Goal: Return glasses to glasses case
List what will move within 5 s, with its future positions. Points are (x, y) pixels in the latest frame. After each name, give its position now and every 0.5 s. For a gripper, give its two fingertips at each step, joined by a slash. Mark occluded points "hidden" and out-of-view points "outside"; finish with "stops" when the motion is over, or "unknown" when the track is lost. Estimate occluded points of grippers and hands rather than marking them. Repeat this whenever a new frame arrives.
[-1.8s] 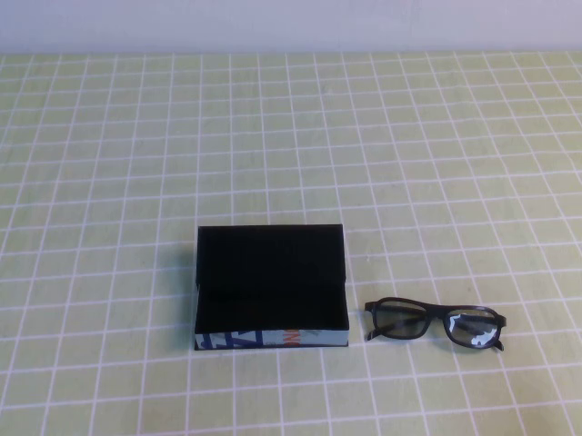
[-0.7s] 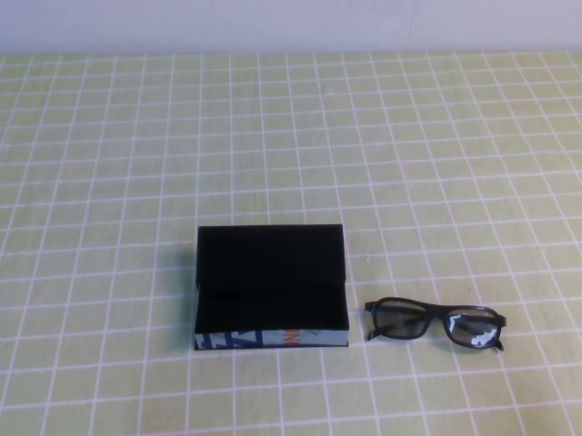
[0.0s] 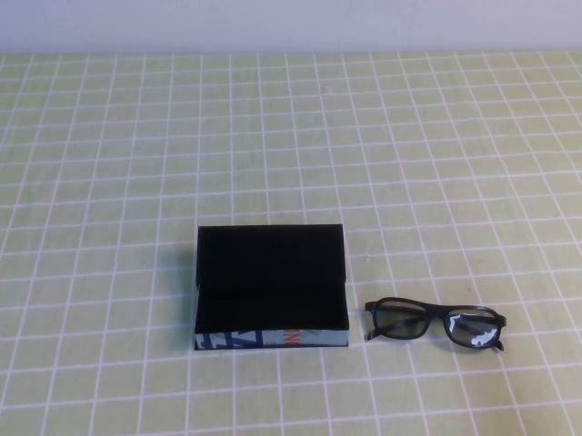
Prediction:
black-framed glasses: (436, 322) (436, 322) (436, 322) (436, 322) (436, 322) (436, 322) (436, 322) (437, 323) (439, 324) (436, 312) (416, 249)
robot's left gripper: outside outside outside outside outside (29, 303)/(29, 303) (35, 324)/(35, 324) (35, 324)/(35, 324) (37, 329)/(37, 329) (38, 335)/(38, 335) (38, 336)/(38, 336)
robot's right gripper: outside outside outside outside (533, 271)/(533, 271) (499, 299)/(505, 289) (441, 305)/(453, 261) (427, 331)/(437, 292) (435, 323)/(437, 318) (437, 318)/(438, 316) (425, 260)/(425, 259)

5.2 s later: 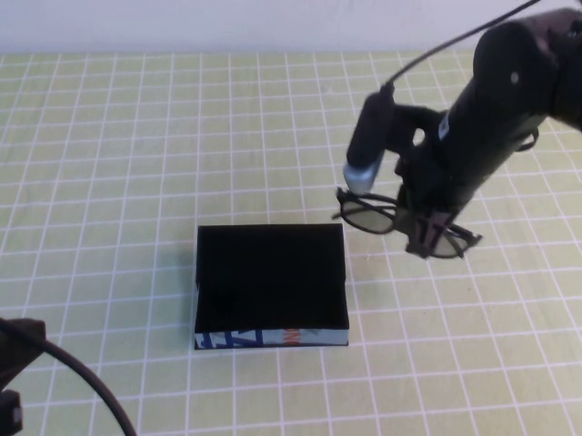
black-framed glasses: (407, 224) (286, 226) (282, 269) (279, 280) (276, 291) (274, 301) (272, 310) stops
robot's left gripper: (38, 335)/(38, 335) (36, 330)/(36, 330) (36, 330)/(36, 330) (36, 330)/(36, 330) (36, 330)/(36, 330) (36, 330)/(36, 330) (36, 330)/(36, 330) (89, 372)/(89, 372) (124, 352)/(124, 352) (167, 369)/(167, 369) (238, 347)/(238, 347)
robot's right gripper: (401, 227)/(402, 225) (288, 229)/(289, 227) (281, 272)/(282, 270) (282, 285)/(282, 283) (274, 298)/(274, 296) (275, 303)/(275, 301) (275, 302)/(275, 292) (261, 231)/(261, 231) (303, 163)/(303, 163) (296, 172)/(296, 172) (311, 183)/(311, 183)

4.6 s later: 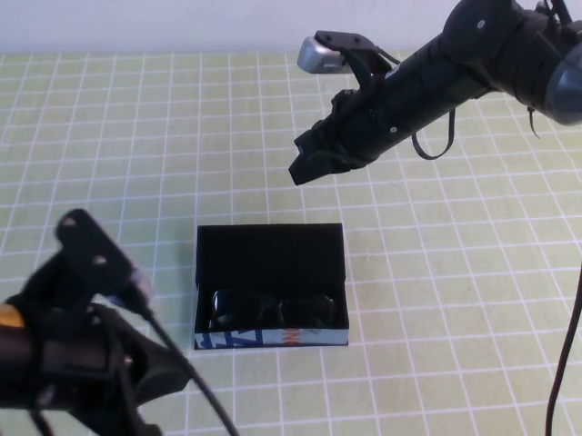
black-framed glasses: (272, 310) (272, 310) (272, 310) (272, 310) (269, 316) (262, 322) (258, 319) (256, 309) hidden hidden hidden
black glasses case: (271, 286) (271, 287) (271, 287) (271, 286) (270, 291) (264, 297) (260, 295) (259, 288) (258, 295) (258, 303) (258, 303)
robot's left gripper: (182, 373)/(182, 373) (244, 350)/(244, 350) (267, 358)/(267, 358) (264, 349)/(264, 349) (264, 347)/(264, 347) (265, 353)/(265, 353) (261, 350)/(261, 350) (256, 333)/(256, 333) (256, 343)/(256, 343) (213, 338)/(213, 338) (81, 239)/(81, 239)
robot's right gripper: (295, 176)/(295, 176) (313, 185)/(313, 185) (311, 216)/(311, 216) (306, 221)/(306, 221) (307, 224)/(307, 224) (298, 229)/(298, 229) (300, 233)/(300, 233) (283, 238)/(283, 238) (254, 275)/(254, 275) (281, 298)/(281, 298) (334, 165)/(334, 165)

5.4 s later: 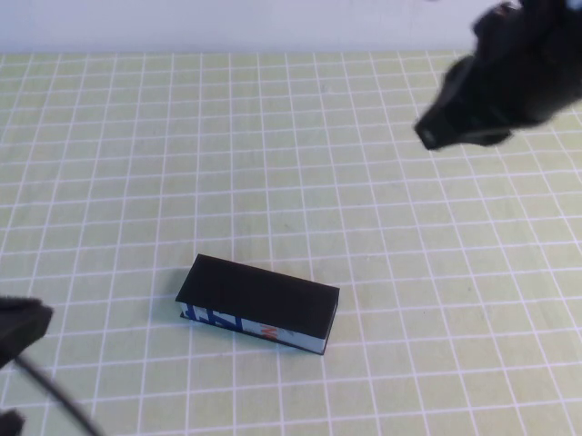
robot's left gripper: (40, 316)/(40, 316) outside outside outside outside outside outside stops
robot's right gripper: (427, 138)/(428, 138) (580, 245)/(580, 245) outside outside outside outside outside outside outside outside outside

